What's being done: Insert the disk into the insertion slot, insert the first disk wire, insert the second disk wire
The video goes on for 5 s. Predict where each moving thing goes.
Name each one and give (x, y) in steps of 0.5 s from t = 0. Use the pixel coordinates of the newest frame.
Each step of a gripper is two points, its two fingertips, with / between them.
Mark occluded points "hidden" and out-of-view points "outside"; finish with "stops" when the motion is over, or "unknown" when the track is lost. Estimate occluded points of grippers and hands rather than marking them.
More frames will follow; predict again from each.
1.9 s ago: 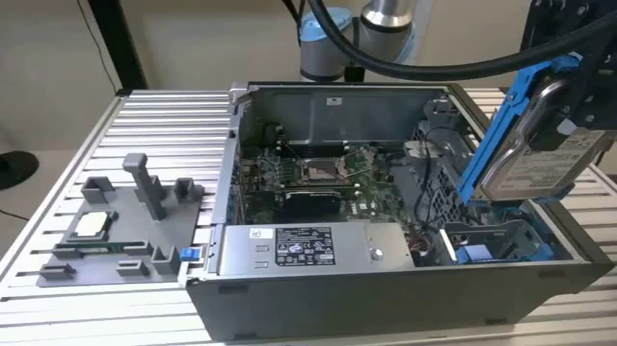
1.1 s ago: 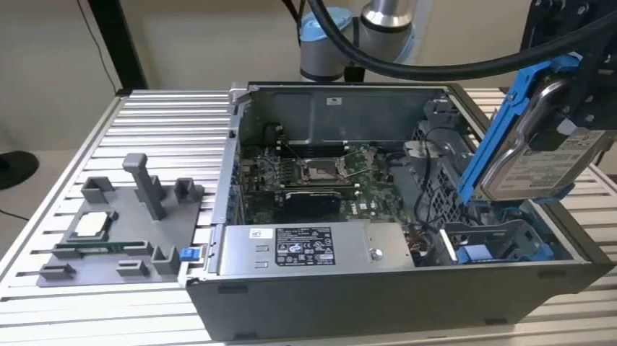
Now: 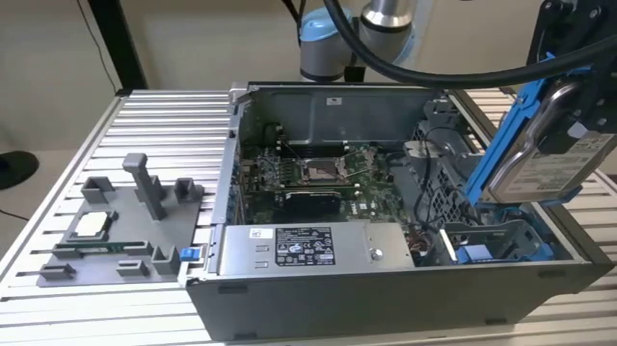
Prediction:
hard disk in blue caddy: (554, 140) (559, 142) (560, 145) (556, 150) (552, 155) (547, 160) (543, 167) (540, 172) (537, 177) (533, 182) (529, 188)
gripper: (540, 141)/(540, 141) (546, 141)/(546, 141) (548, 144)/(548, 144) (544, 150)/(544, 150) (540, 157)/(540, 157) (536, 162)/(536, 162) (532, 167)/(532, 167) (528, 172)/(528, 172) (524, 177)/(524, 177) (521, 182)/(521, 182) (518, 187)/(518, 187)

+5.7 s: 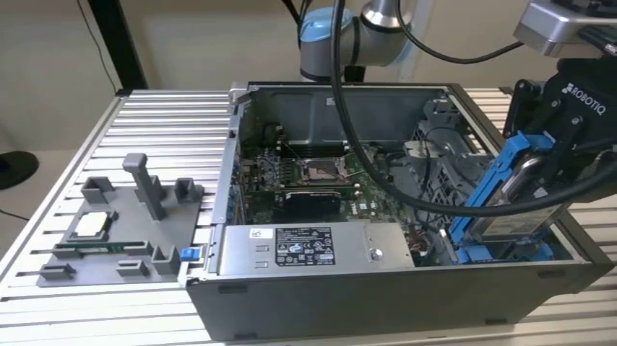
hard disk in blue caddy: (523, 196) (520, 201) (516, 206) (512, 211) (509, 215) (507, 218) (506, 219) (498, 229) (484, 247) (473, 261) (473, 261)
gripper: (513, 194)/(513, 194) (509, 199)/(509, 199) (505, 204)/(505, 204) (501, 209)/(501, 209) (498, 214)/(498, 214) (496, 217)/(496, 217) (496, 217)/(496, 217) (483, 183)/(525, 243) stops

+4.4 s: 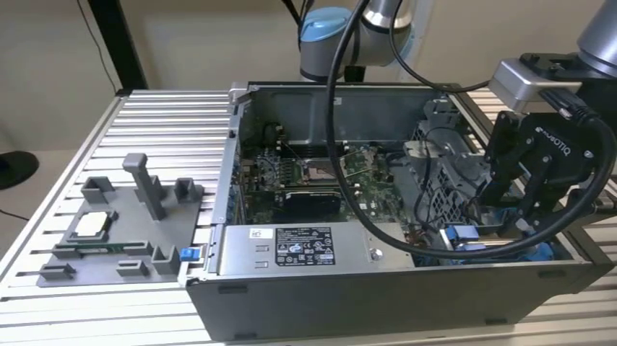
gripper: (483, 183)/(525, 243) (483, 182)/(525, 242) (484, 179)/(526, 238) (485, 176)/(526, 233) (489, 174)/(531, 231) (491, 173)/(529, 230) (493, 172)/(529, 229) (495, 171)/(529, 228) stops

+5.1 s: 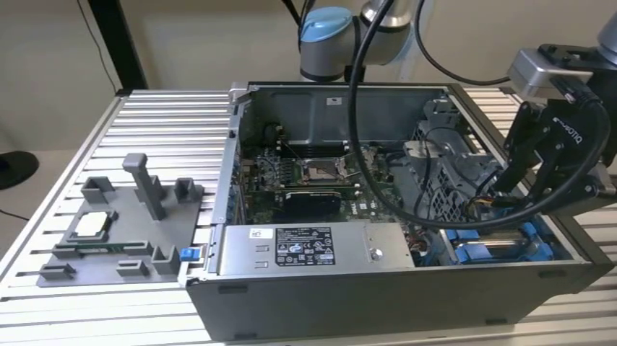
gripper: (500, 170)/(532, 226) (501, 169)/(533, 224) (500, 167)/(531, 222) (499, 166)/(529, 219) (500, 166)/(529, 220) (500, 167)/(528, 220) (500, 168)/(527, 221) (499, 168)/(526, 221) (499, 168)/(525, 221) (505, 199)/(505, 199) (505, 199)/(505, 199)

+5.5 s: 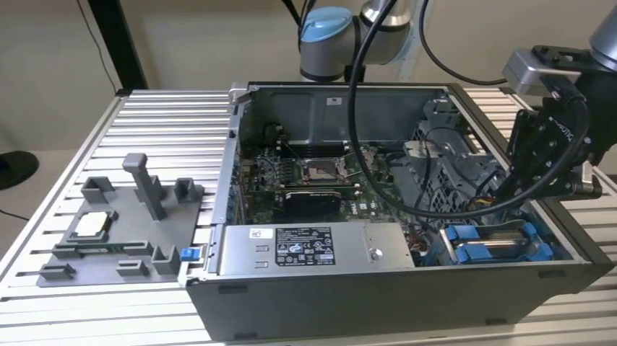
gripper: (505, 199)/(505, 199) (505, 199)/(505, 199) (505, 201)/(505, 201) (505, 203)/(505, 203) (505, 204)/(505, 204) (509, 205)/(509, 205) (512, 207)/(512, 207) (514, 210)/(514, 210) stops

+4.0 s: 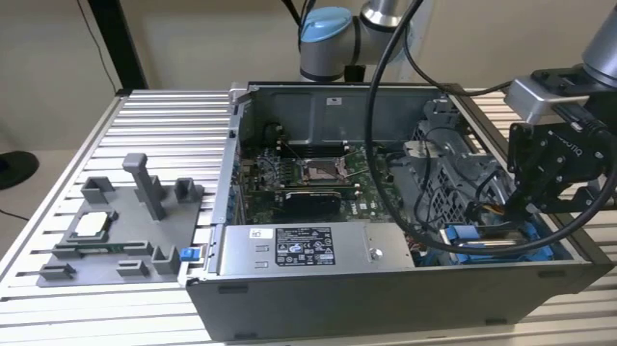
gripper: (514, 212)/(514, 212) (514, 212)/(514, 212) (513, 213)/(513, 213) (513, 216)/(513, 216) (513, 218)/(513, 218) (512, 218)/(512, 218) (512, 219)/(512, 219) (511, 219)/(511, 219) (511, 220)/(511, 220) stops

